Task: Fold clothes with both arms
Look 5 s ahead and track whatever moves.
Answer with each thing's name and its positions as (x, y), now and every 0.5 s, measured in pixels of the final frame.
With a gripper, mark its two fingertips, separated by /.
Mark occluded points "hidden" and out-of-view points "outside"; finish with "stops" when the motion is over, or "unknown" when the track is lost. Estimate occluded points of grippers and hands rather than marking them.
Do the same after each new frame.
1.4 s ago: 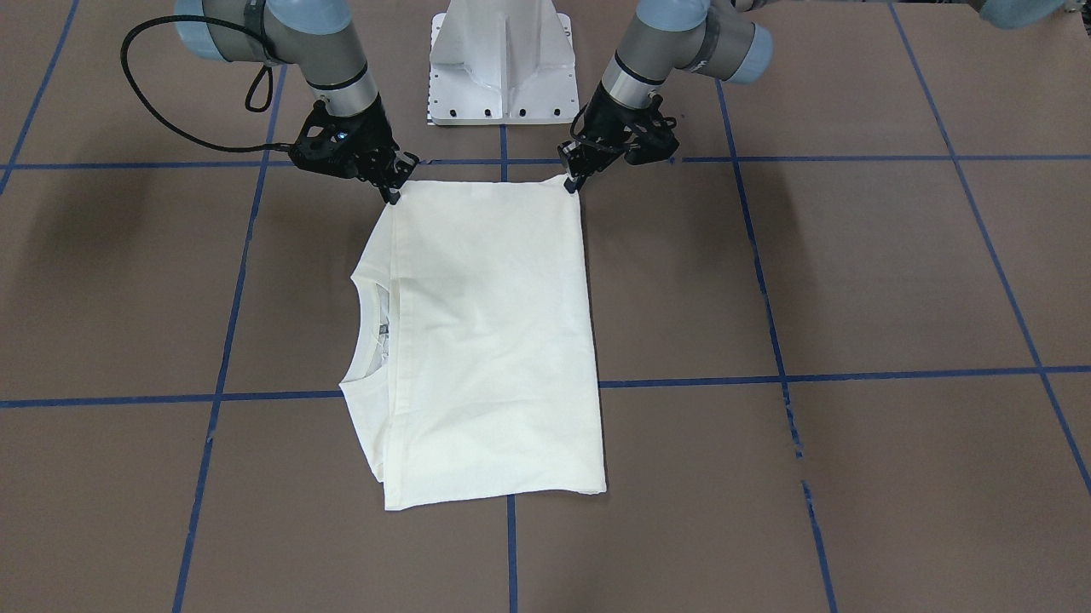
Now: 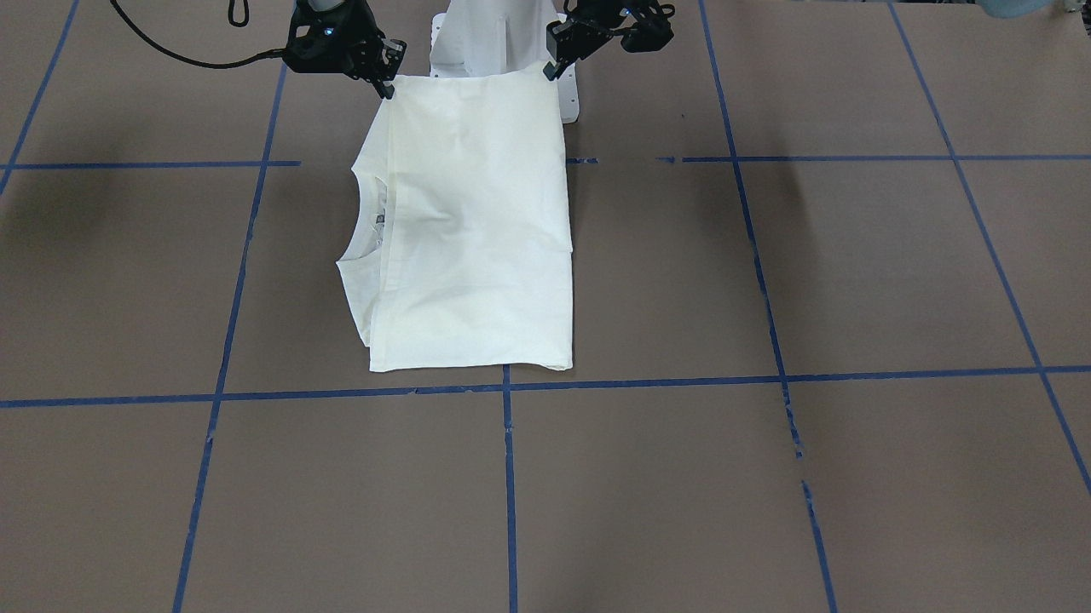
white T-shirt: (464, 225) (465, 240) (464, 273) (461, 308) (461, 331) (462, 341) stops
robot's left gripper: (548, 81)/(546, 81) (547, 119)/(545, 119) (540, 214)/(538, 215) (558, 299)/(556, 299) (568, 346)/(565, 346) (581, 367)/(571, 368) (599, 366)/(571, 369) (574, 367)/(573, 368) (555, 390)/(555, 390) (594, 443)/(593, 443) (681, 477)/(681, 478)
robot's right gripper: (388, 98)/(386, 98) (380, 146)/(378, 146) (378, 253)/(376, 252) (360, 317)/(358, 316) (360, 345)/(358, 344) (357, 354)/(354, 353) (379, 342)/(336, 328) (406, 317)/(365, 305) (381, 338)/(379, 338) (314, 402)/(314, 402) (229, 430)/(229, 430)

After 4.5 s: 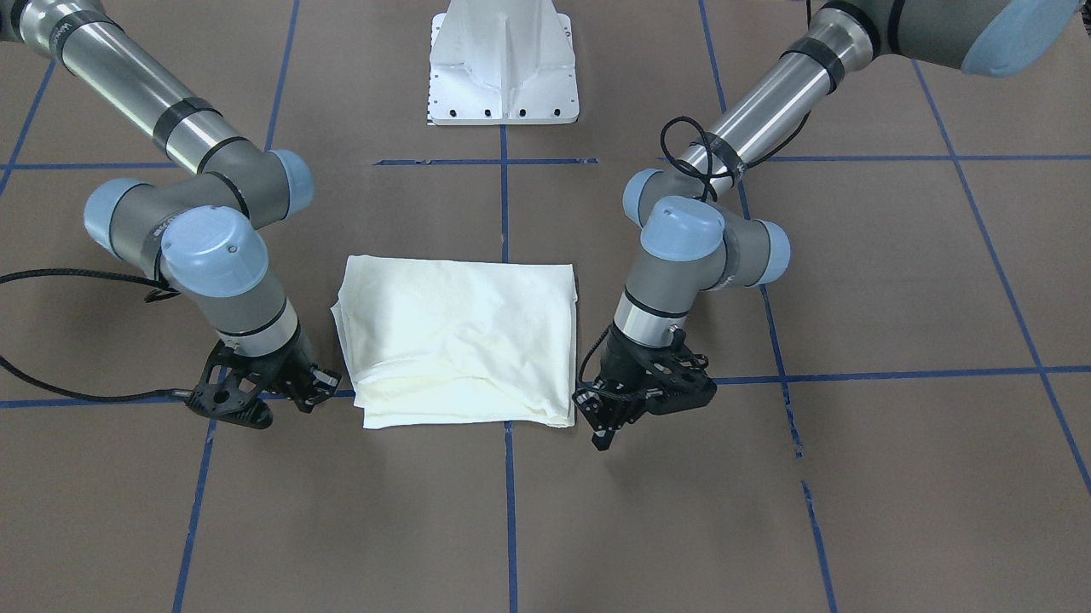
robot's left gripper: (598, 446)/(597, 446) (686, 477)/(686, 477) (856, 444)/(855, 444) outside outside outside outside/(1087, 148) outside/(1089, 153) stops
robot's right gripper: (311, 404)/(311, 404) (222, 431)/(222, 431) outside outside outside outside outside outside outside outside outside

